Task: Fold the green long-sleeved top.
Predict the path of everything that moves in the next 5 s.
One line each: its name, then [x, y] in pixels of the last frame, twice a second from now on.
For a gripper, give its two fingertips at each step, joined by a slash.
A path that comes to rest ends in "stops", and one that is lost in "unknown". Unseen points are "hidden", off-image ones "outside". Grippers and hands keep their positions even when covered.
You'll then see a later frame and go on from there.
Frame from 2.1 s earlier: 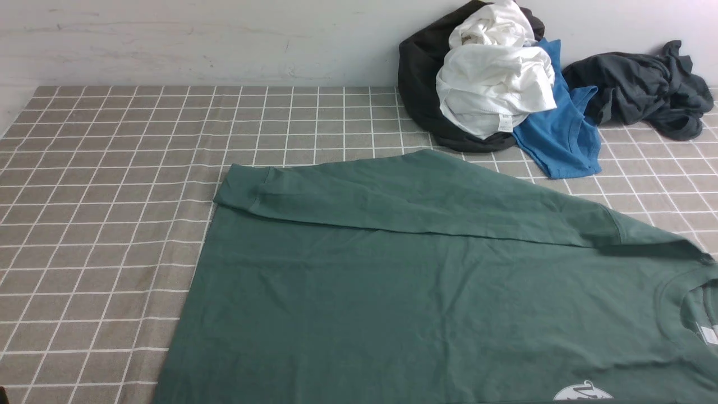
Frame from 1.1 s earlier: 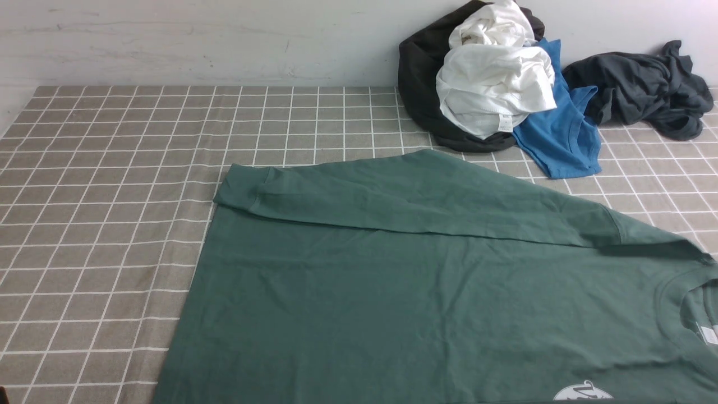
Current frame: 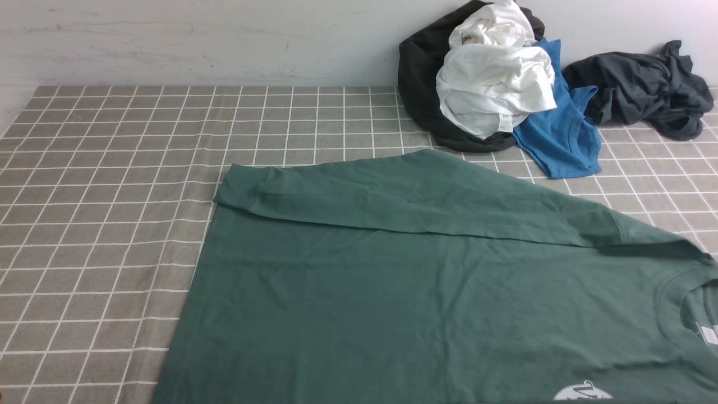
robot's left gripper: outside [34, 371]/[34, 371] [32, 357]/[32, 357] [8, 354]/[8, 354] outside outside outside [226, 286]/[227, 288] [240, 259]/[243, 262] [211, 207]/[245, 225] [221, 185]/[255, 192]
robot's right gripper: outside outside outside outside outside [645, 386]/[645, 386] [643, 381]/[643, 381] [648, 379]/[648, 379] [651, 376]/[651, 376] [653, 363]/[653, 363] [645, 333]/[645, 333]

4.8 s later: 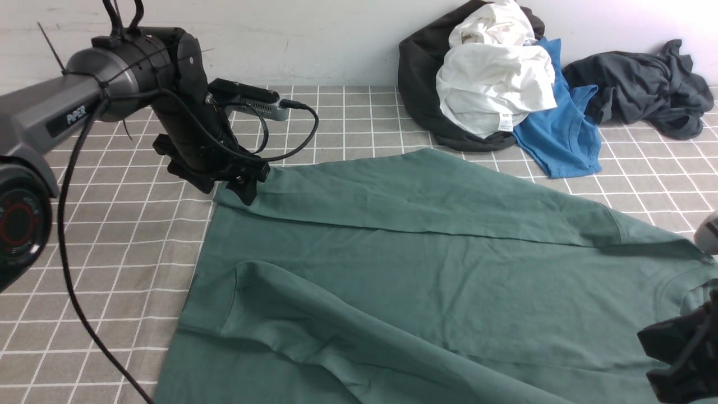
robot's left gripper: [217, 187]/[252, 197] [215, 195]/[249, 201] [225, 199]/[241, 202] [222, 196]/[241, 199] [232, 199]/[235, 200] [211, 185]/[213, 185] [176, 347]/[179, 347] [155, 382]/[186, 387] outside outside outside
robot's right gripper: [652, 341]/[652, 341] [638, 331]/[638, 331] [634, 328]/[634, 328] [632, 323]/[632, 323] [631, 320]/[631, 320] [632, 321]/[632, 321] [639, 324]/[639, 324] [649, 383]/[649, 383] outside outside outside

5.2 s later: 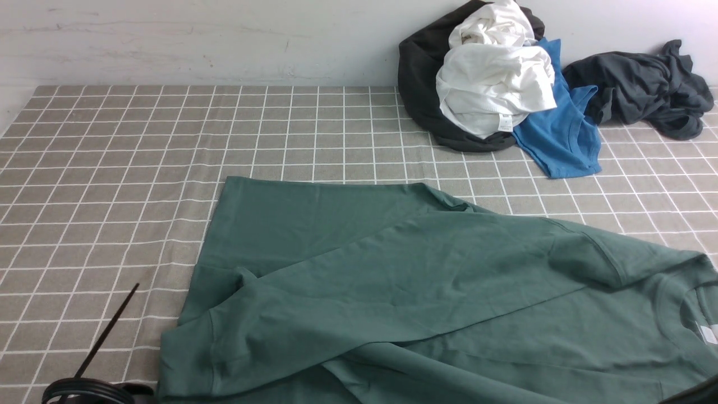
green long-sleeved top: [427, 309] [427, 309] [426, 309] [425, 310] [424, 312] [419, 307] [408, 293] [405, 270] [411, 248] stops
robot's left gripper: outside outside outside outside outside outside outside [163, 216]/[164, 218] [193, 161]/[194, 162] [211, 159]/[219, 169] [204, 161]/[228, 174]
robot's right gripper: outside outside outside outside outside outside [652, 360]/[652, 358] [602, 209]/[602, 208] [546, 177]/[546, 176] [543, 173]/[553, 163] [442, 186]/[461, 175]

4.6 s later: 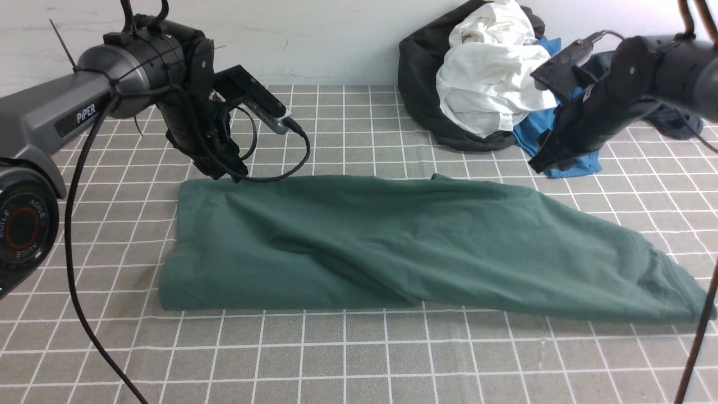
green long-sleeved top: [411, 248] [412, 250] [413, 251] [413, 251] [413, 251] [413, 251] [422, 253] [434, 254] [419, 250] [367, 245] [331, 256]
robot's left gripper: [207, 157]/[220, 171] [221, 181]/[238, 190] [200, 297]/[200, 297] [186, 264]/[186, 264] [198, 268]/[198, 268] [199, 271]/[199, 271] [199, 294]/[199, 294] [206, 301]/[206, 301] [221, 261]/[221, 261] [96, 157]/[96, 157] [57, 138]/[57, 138]
robot's right gripper: [541, 165]/[556, 153] [423, 209]/[442, 198] [475, 195]/[497, 184] [589, 174]/[615, 166] [676, 288]/outside [667, 302]/[709, 307] outside outside [705, 148]/[712, 147] [414, 87]/[419, 84] [238, 201]/[244, 198]

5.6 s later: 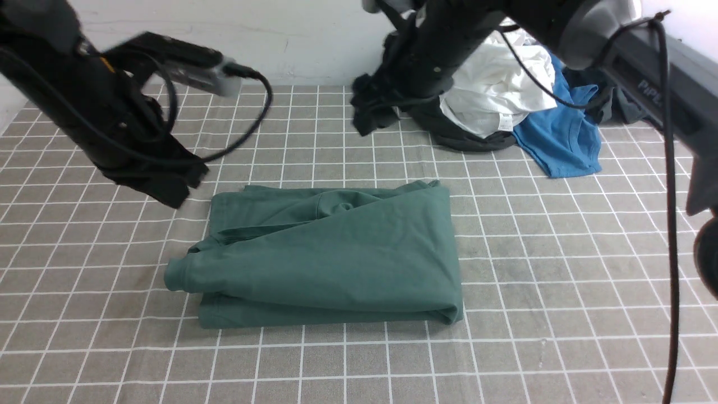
robot's left gripper: [180, 200]/[180, 200] [241, 297]/[241, 297] [214, 205]/[214, 205] [22, 228]/[22, 228] outside outside stops
robot's right gripper: [361, 129]/[396, 108] [416, 238]/[425, 232] [411, 142]/[419, 137] [499, 85]/[510, 79] [637, 149]/[651, 139] outside outside outside outside stops

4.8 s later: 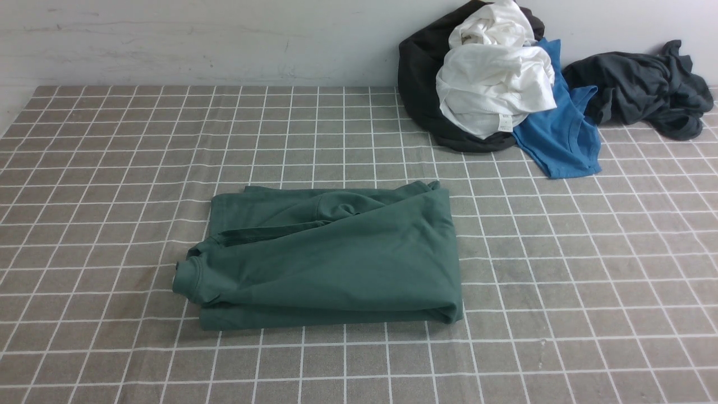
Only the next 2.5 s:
robot's left gripper: outside outside [2, 365]/[2, 365] [25, 403]/[25, 403] stops

